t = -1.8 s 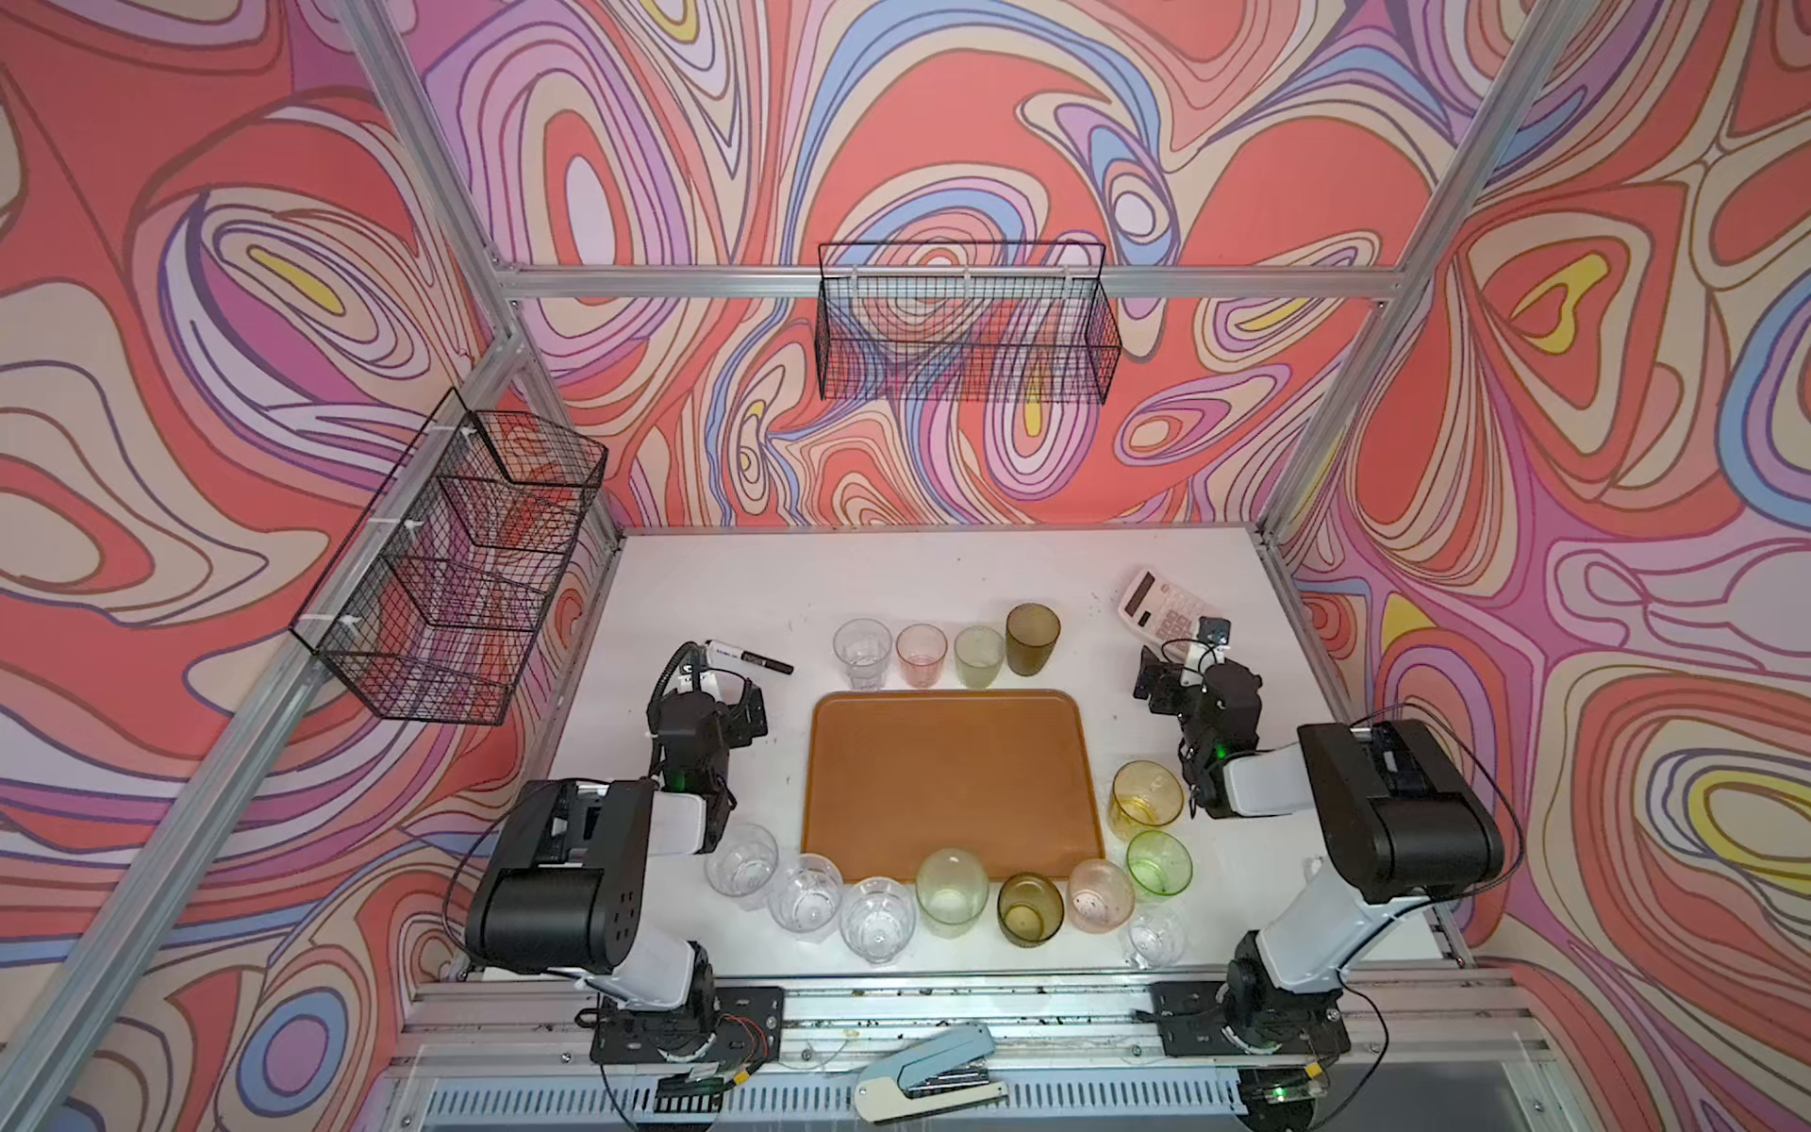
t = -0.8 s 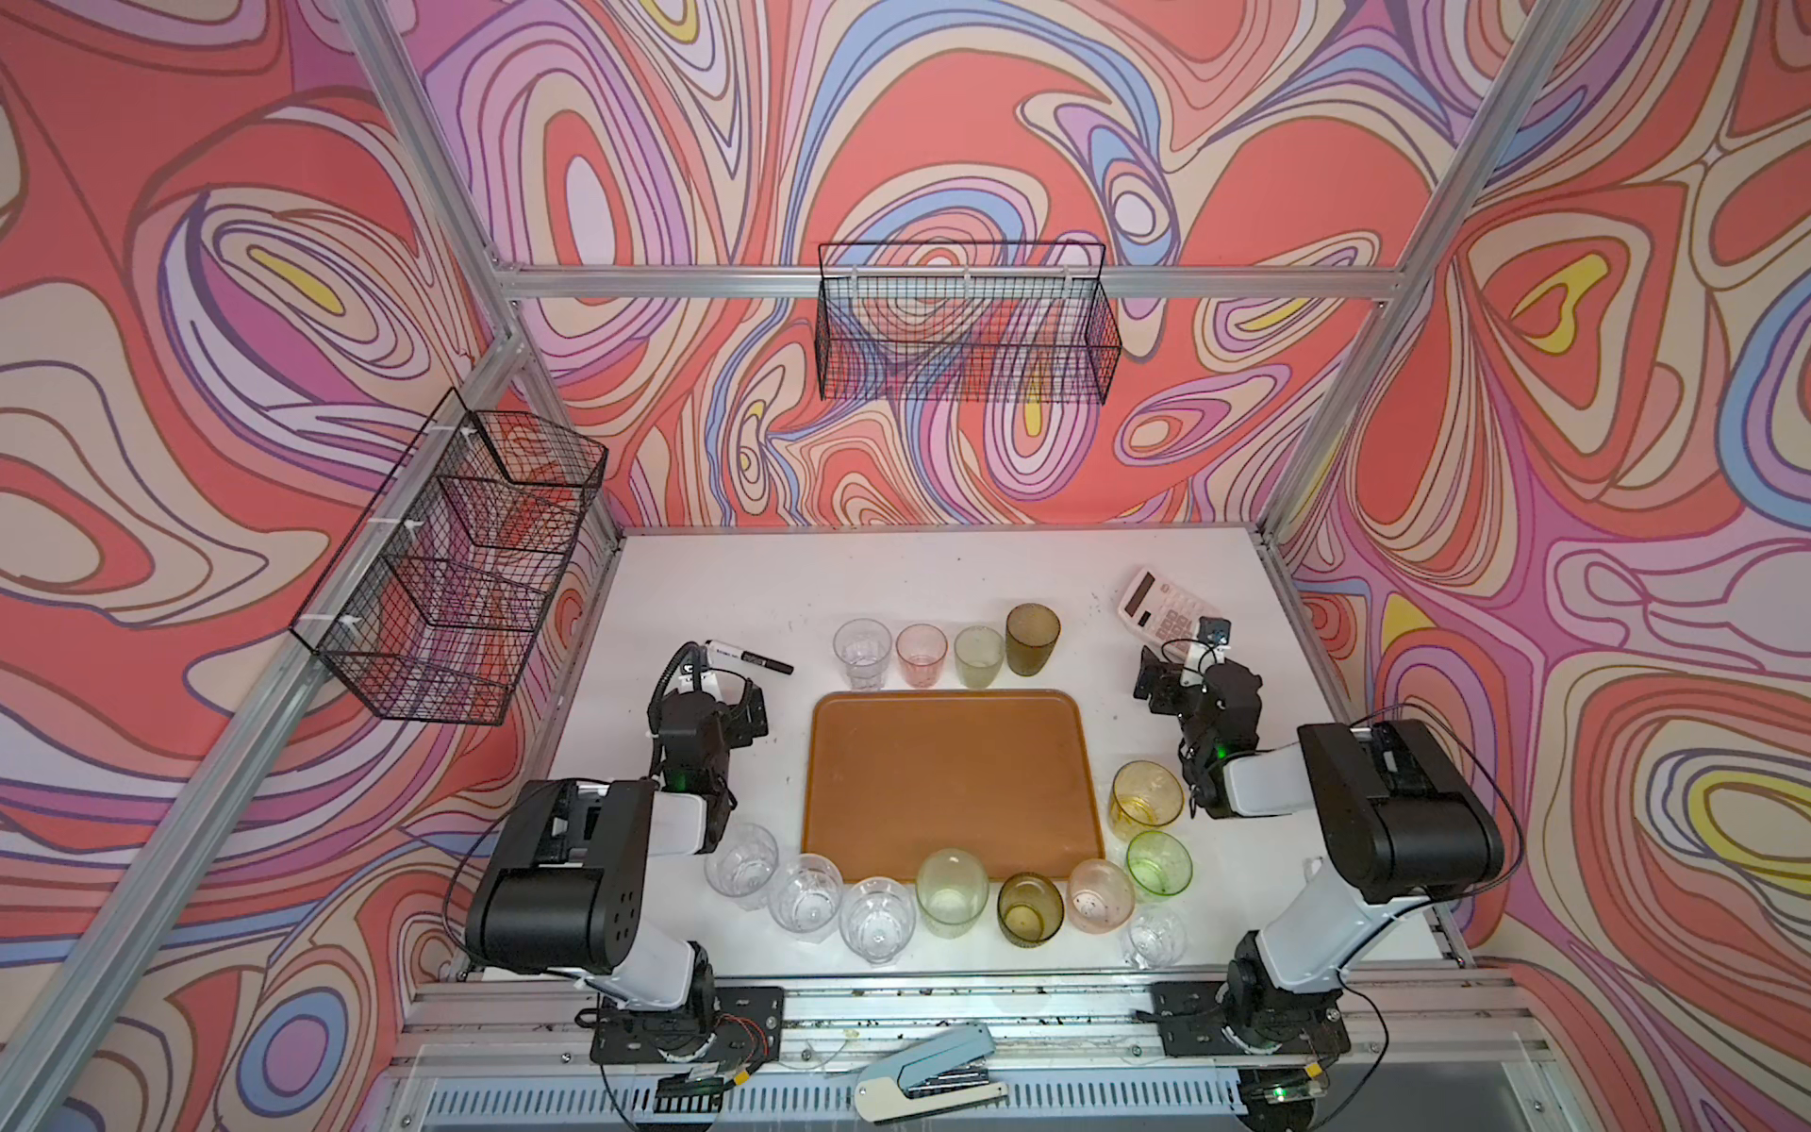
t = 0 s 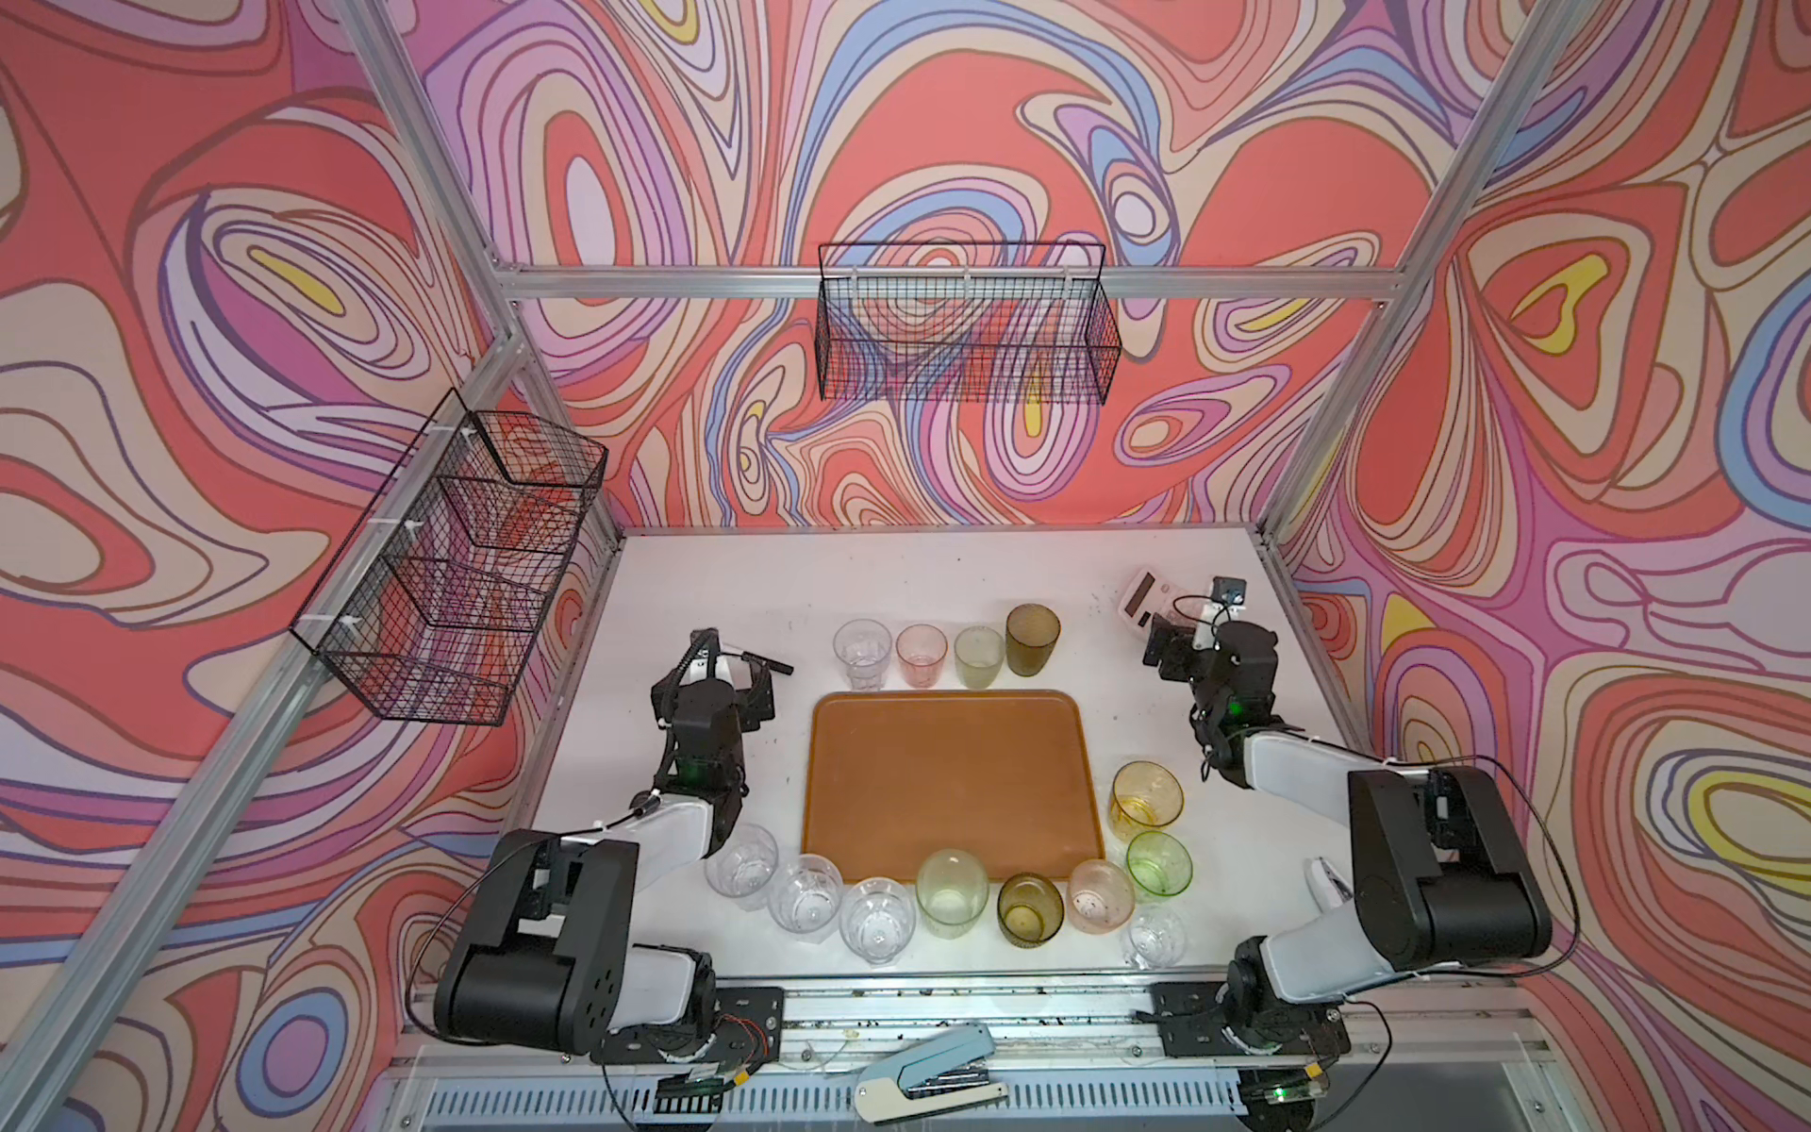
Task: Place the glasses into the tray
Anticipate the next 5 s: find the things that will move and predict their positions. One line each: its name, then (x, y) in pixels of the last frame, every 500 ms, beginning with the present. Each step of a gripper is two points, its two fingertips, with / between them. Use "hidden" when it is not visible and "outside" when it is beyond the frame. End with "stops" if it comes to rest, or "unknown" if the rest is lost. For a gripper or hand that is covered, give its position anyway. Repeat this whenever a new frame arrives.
robot's left gripper: (678, 671)/(751, 662) (672, 572)/(751, 560) (726, 624)/(798, 619) (755, 634)/(822, 631) (763, 633)/(828, 630) stops
robot's right gripper: (1153, 617)/(1217, 625) (1153, 600)/(1217, 619) (1150, 643)/(1209, 659) (1124, 638)/(1170, 649) (1082, 615)/(1122, 622) (1055, 607)/(1090, 612) (1047, 618)/(1072, 621) (1054, 625)/(1065, 627) (1062, 625)/(1063, 625) (1072, 628)/(1072, 628) (1094, 623)/(1094, 623)

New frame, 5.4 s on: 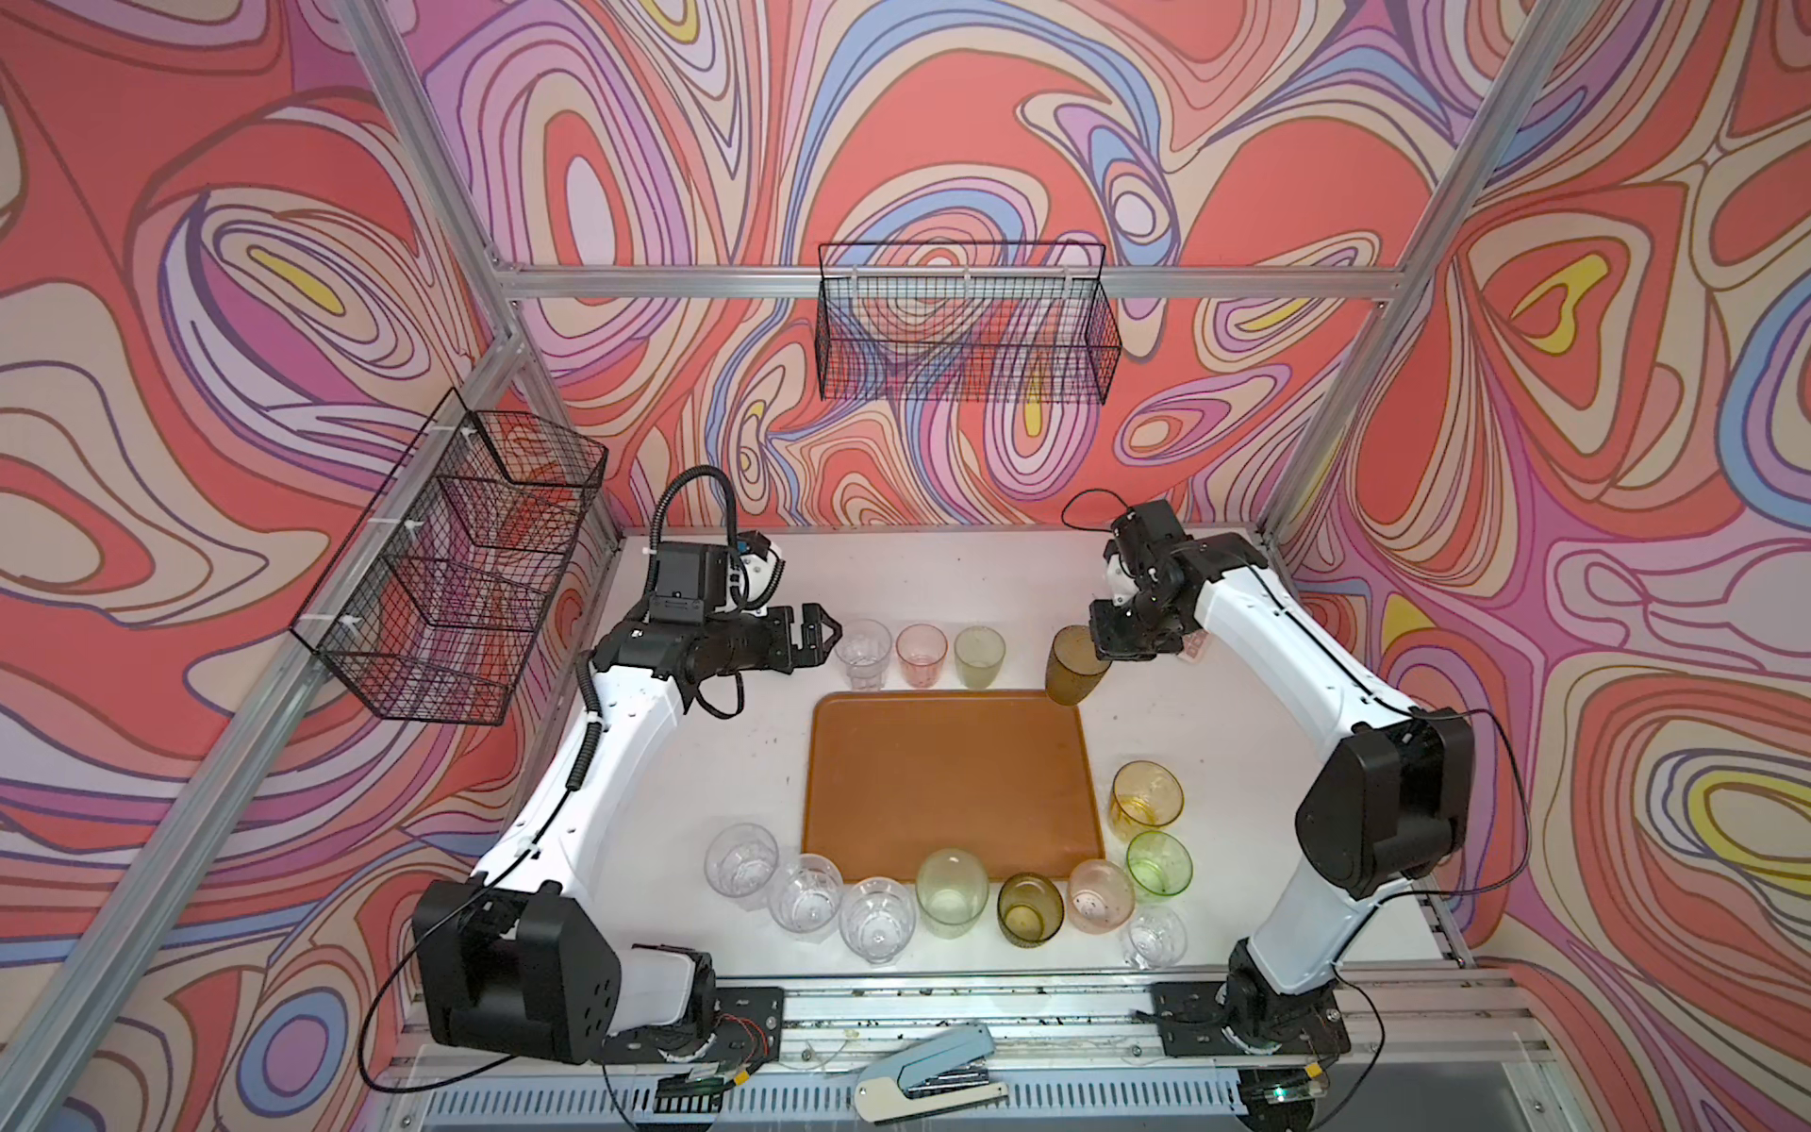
dark amber tumbler: (1075, 665) (1068, 676) (1061, 687) stops
robot's right gripper: (1104, 653)/(1104, 653) (1092, 680)/(1092, 680) (1088, 681)/(1088, 681) (1085, 685)/(1085, 685) (1084, 683)/(1087, 683) (1078, 682)/(1096, 682) (1093, 657)/(1113, 657) (1111, 677)/(1134, 677) (1118, 727)/(1144, 728) (1113, 757)/(1141, 758) (1106, 785)/(1133, 785)

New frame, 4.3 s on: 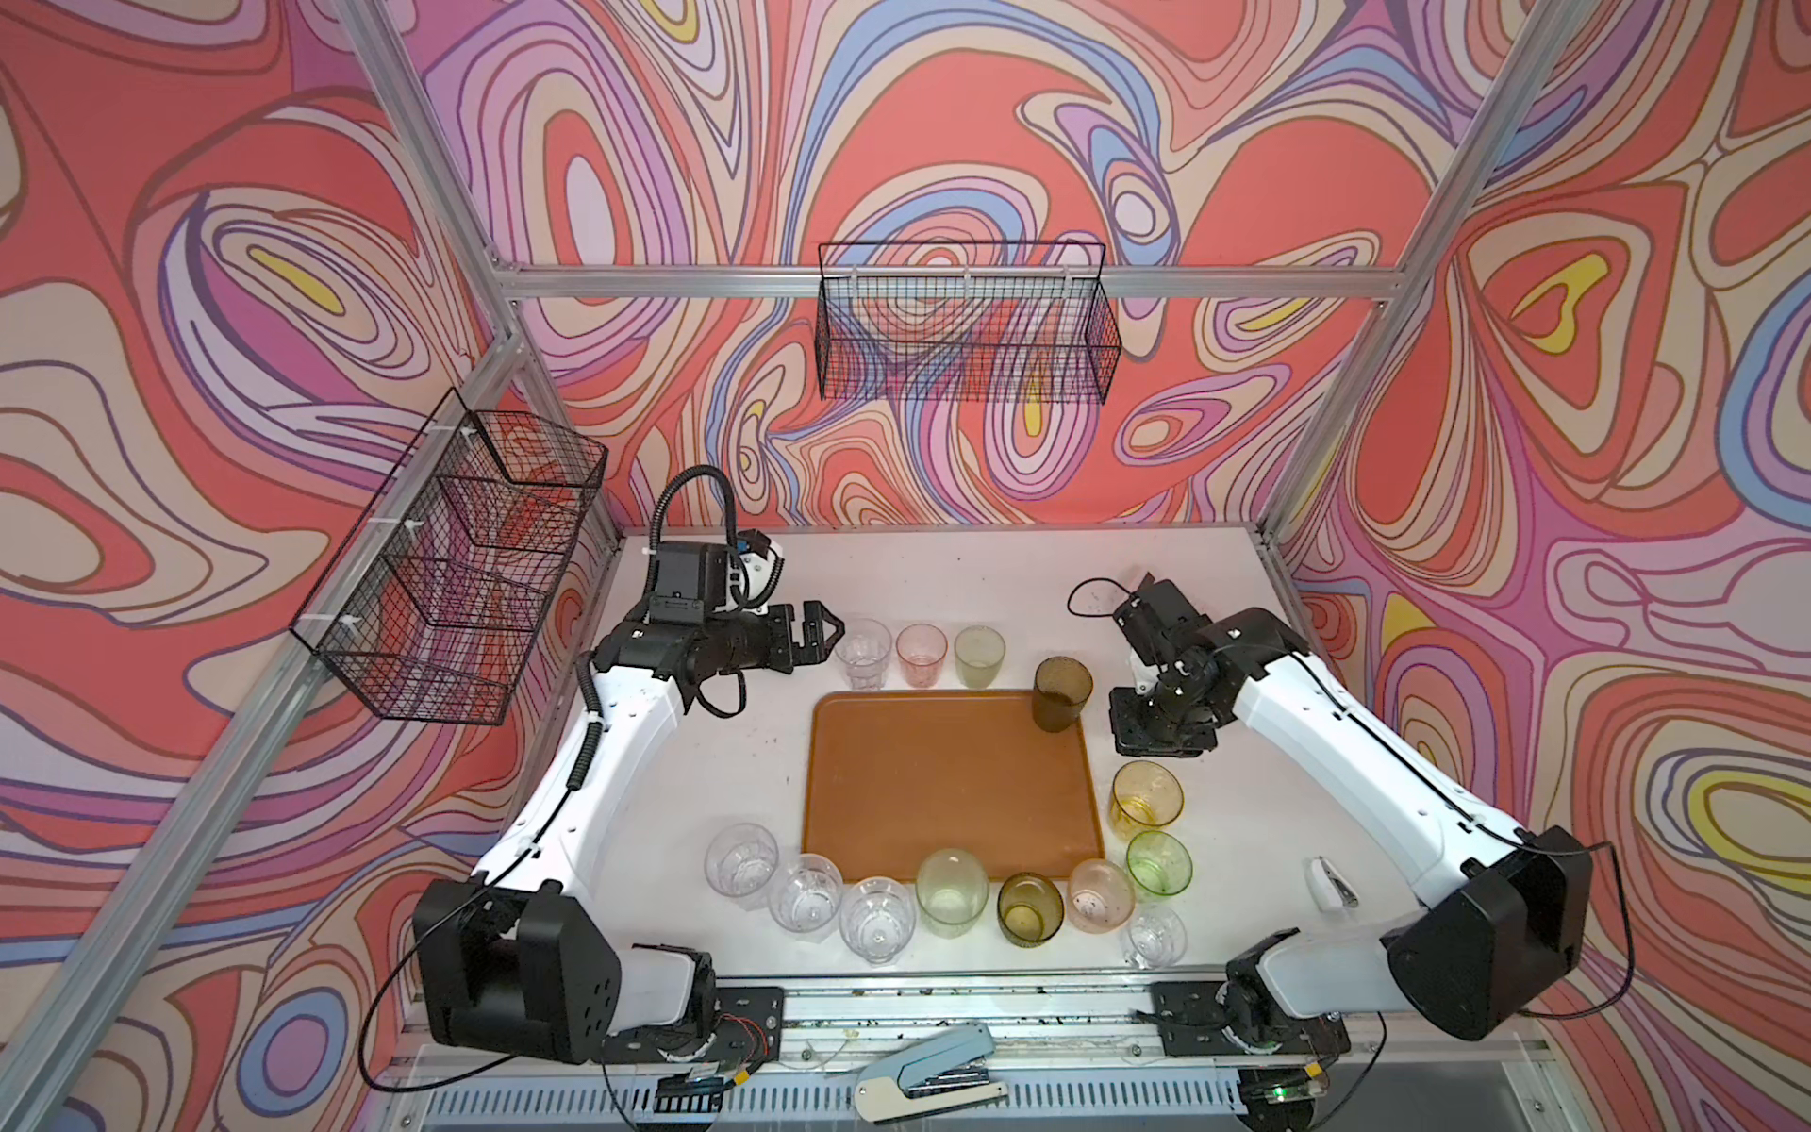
yellow glass: (1143, 798) (1143, 798) (1143, 798) (1143, 798) (1143, 798) (1146, 798) (1140, 780) (1122, 755) (1088, 751) (1070, 750) (1065, 752)
robot's right gripper: (1118, 747)/(1145, 748) (1107, 777)/(1135, 777) (1104, 792)/(1127, 793) (1104, 799)/(1120, 799) (1109, 801)/(1116, 801) (1114, 797)/(1114, 797) (1112, 767)/(1112, 767) (1094, 744)/(1094, 744) (1062, 739)/(1062, 739) (1043, 746)/(1043, 746) (1040, 749)/(1040, 749)

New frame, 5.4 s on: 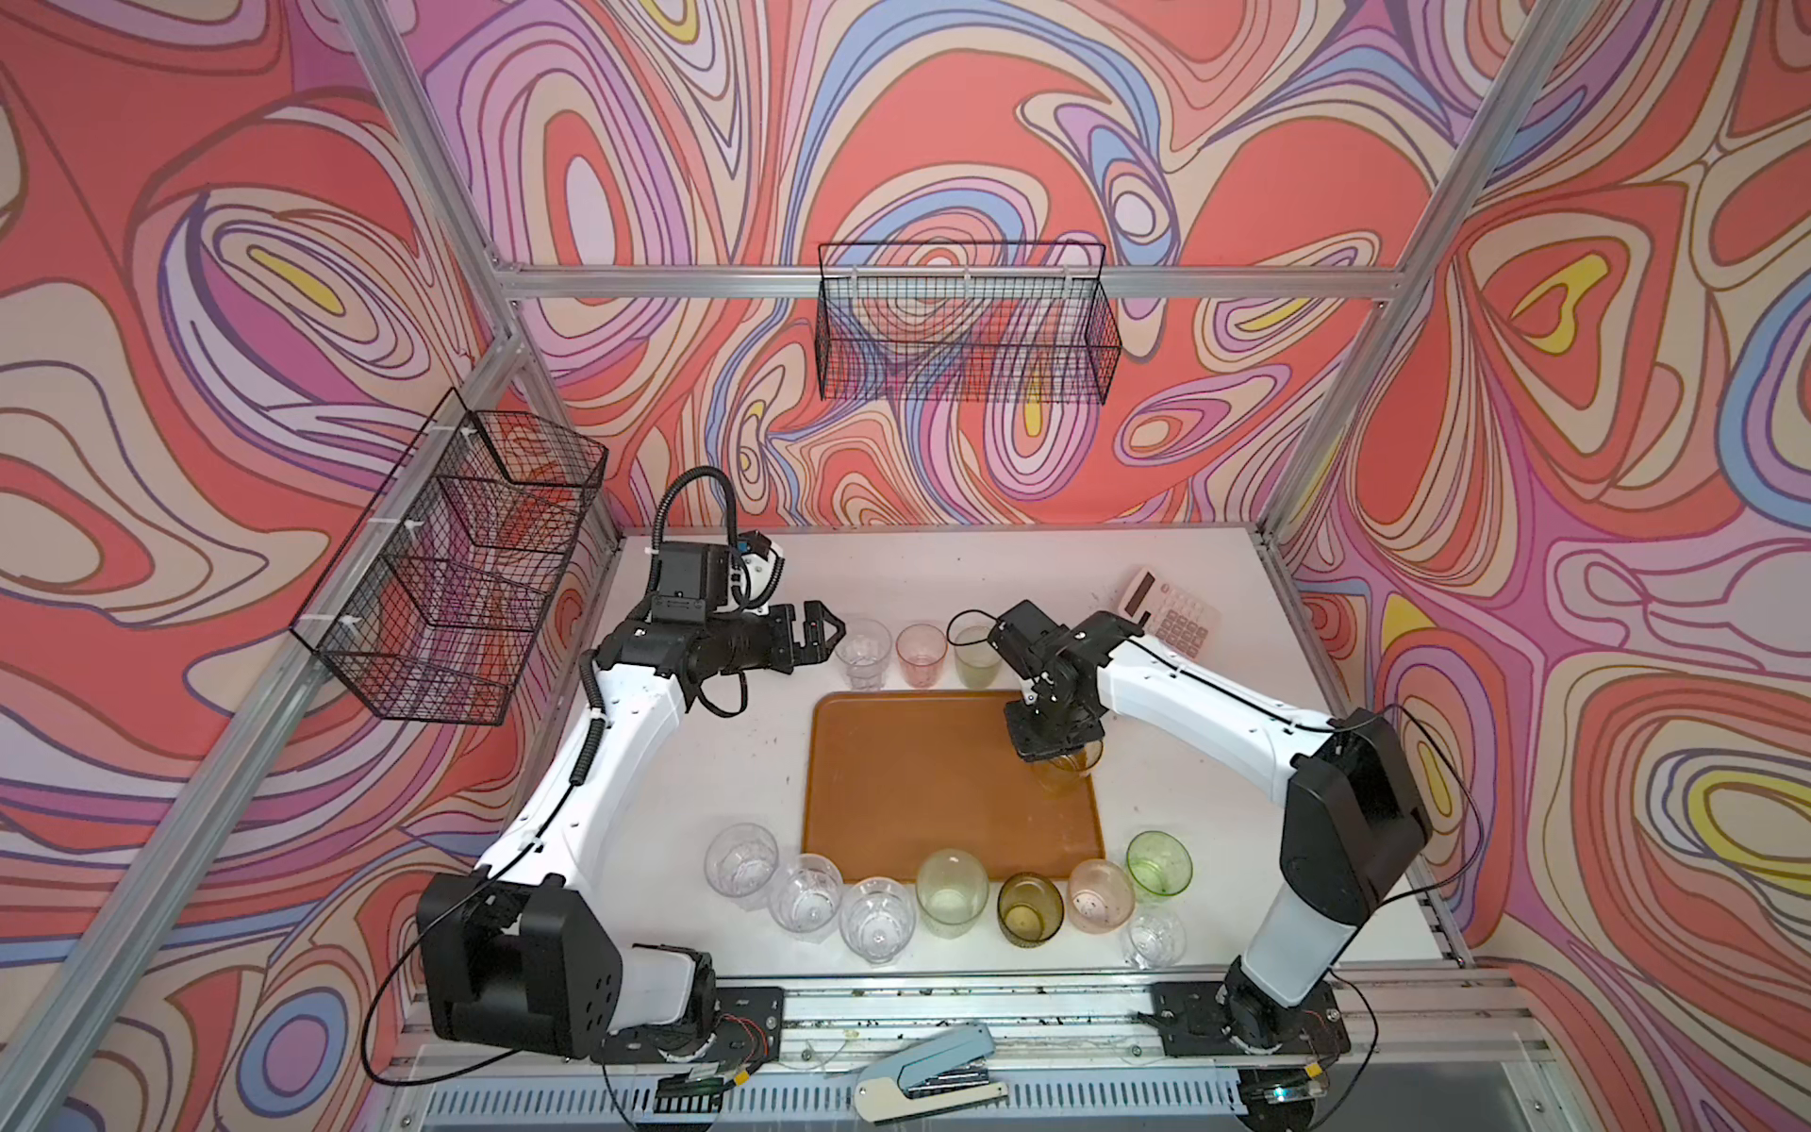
bright green glass: (1157, 863) (1157, 863) (1157, 863) (1157, 863) (1157, 863) (1157, 863) (1157, 863) (1157, 863) (1160, 861) (1160, 844) (1149, 824)
robot's right gripper: (1037, 751)/(1041, 751) (1031, 756)/(1052, 751) (1047, 747)/(1074, 742) (1083, 767)/(1112, 765) (1116, 821)/(1144, 823) (1119, 840)/(1139, 844) (1119, 846)/(1135, 849) (1122, 858)/(1131, 860) (1128, 858)/(1129, 858) (1131, 842)/(1131, 842) (1125, 813)/(1125, 813)

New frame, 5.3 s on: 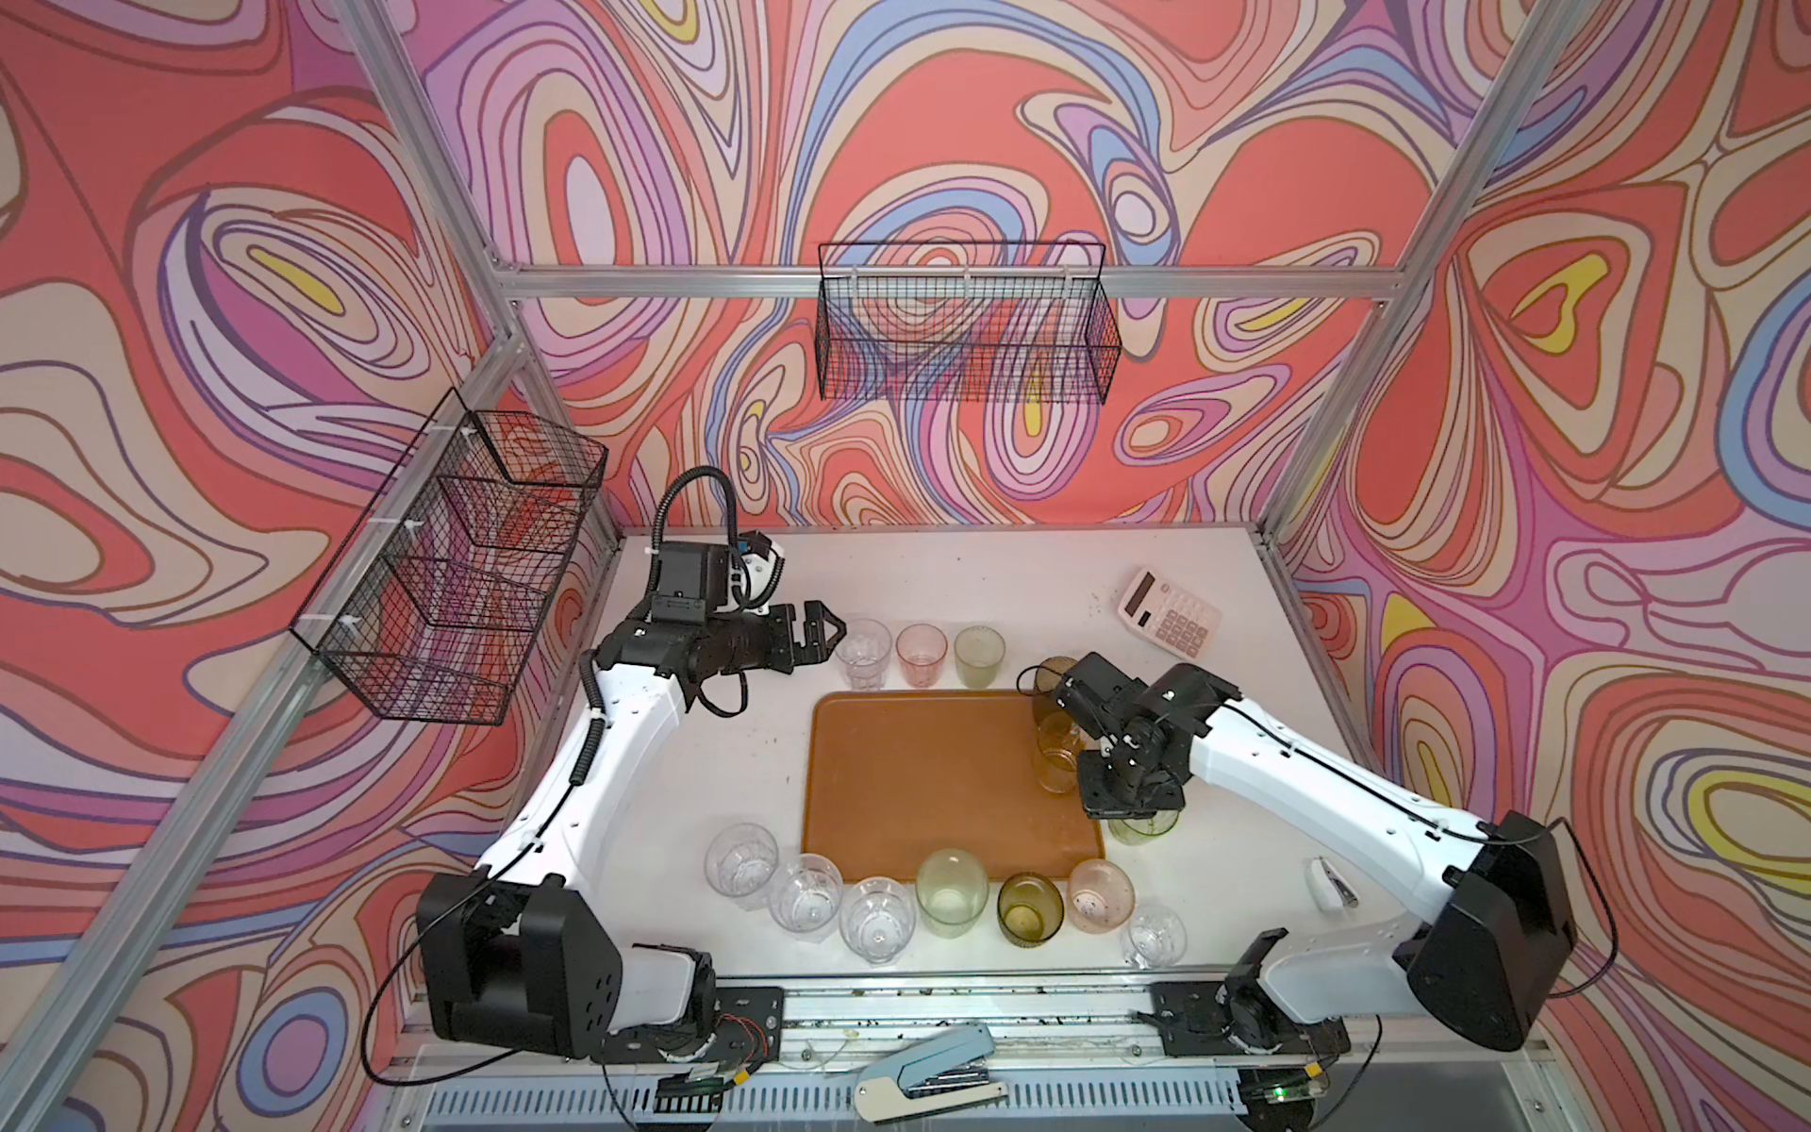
bright green glass: (1140, 812) (1114, 807) (1092, 808) (1083, 814) stops
robot's right gripper: (1112, 808)/(1112, 808) (1084, 805)/(1084, 805) (1063, 811)/(1063, 811) (1055, 815)/(1055, 815) (1056, 822)/(1056, 822) (1056, 824)/(1057, 824) (1053, 821)/(1064, 820) (1028, 762)/(1048, 759) (980, 710)/(998, 703) (970, 682)/(986, 675) (960, 664)/(975, 657)

